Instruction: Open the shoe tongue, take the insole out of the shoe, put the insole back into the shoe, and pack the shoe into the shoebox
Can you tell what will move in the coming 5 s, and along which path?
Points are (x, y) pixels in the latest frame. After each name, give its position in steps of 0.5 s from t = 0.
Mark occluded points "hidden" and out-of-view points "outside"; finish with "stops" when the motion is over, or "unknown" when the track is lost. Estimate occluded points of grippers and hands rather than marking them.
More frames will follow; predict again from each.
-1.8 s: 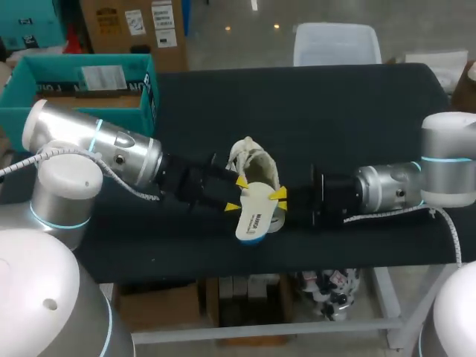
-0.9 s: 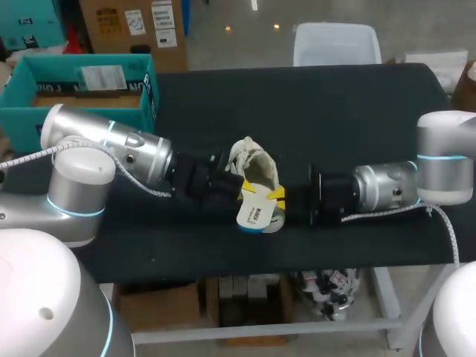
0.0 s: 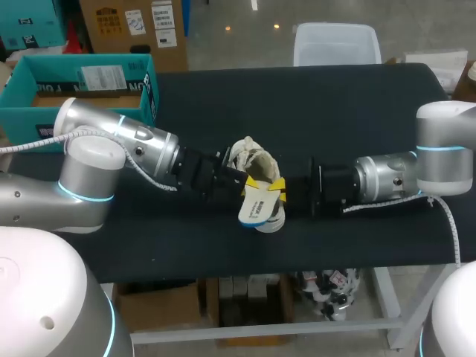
white insole with blue underside: (259, 199) (263, 195) (263, 195) (263, 195) (263, 191) (266, 190) stops

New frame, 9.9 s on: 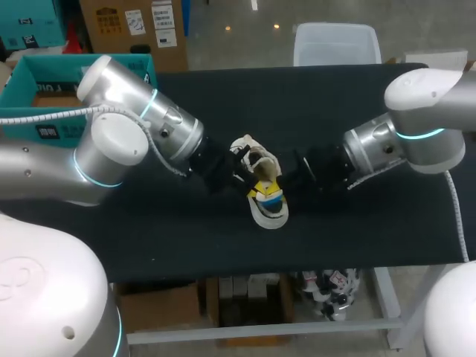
robot's left gripper: (260, 190) (261, 189) (260, 189) (264, 194) (263, 194) (262, 190) (265, 191) (266, 191) (259, 191) (232, 178) (214, 165)
robot's right gripper: (273, 195) (274, 197) (281, 202) (279, 201) (279, 199) (277, 196) (279, 195) (279, 198) (279, 199) (277, 204) (278, 203)

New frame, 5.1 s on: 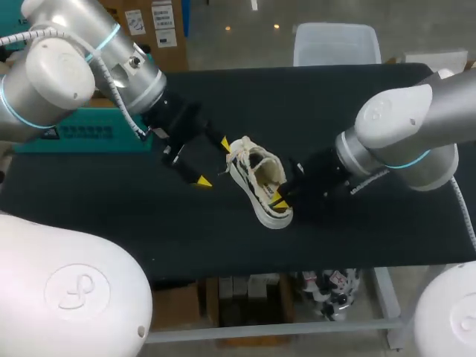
robot's left gripper: (217, 162) (220, 158) (228, 153) (216, 150) (196, 153) (194, 155) (195, 153) (203, 160) (214, 170) (224, 177) (236, 183)
robot's right gripper: (279, 204) (277, 205) (274, 204) (276, 200) (279, 194) (278, 201) (273, 195) (288, 182) (299, 176) (324, 168) (331, 157)

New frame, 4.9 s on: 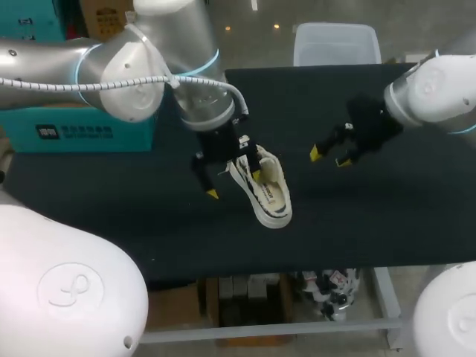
black and cream sneaker: (260, 181) (260, 181) (260, 181) (259, 180) (252, 172) (237, 155) (218, 134) (185, 106) (172, 95) (107, 59) (80, 60)
white insole with blue underside: (262, 183) (262, 183) (262, 183) (261, 182) (255, 174) (239, 156) (219, 136) (185, 108) (172, 98) (105, 62) (78, 65)
robot's left gripper: (233, 183) (243, 187) (250, 181) (248, 173) (243, 165) (229, 140) (205, 118) (172, 87) (157, 71) (87, 39) (69, 36)
robot's right gripper: (330, 158) (333, 152) (332, 145) (324, 141) (323, 144) (317, 140) (311, 144) (307, 149) stops

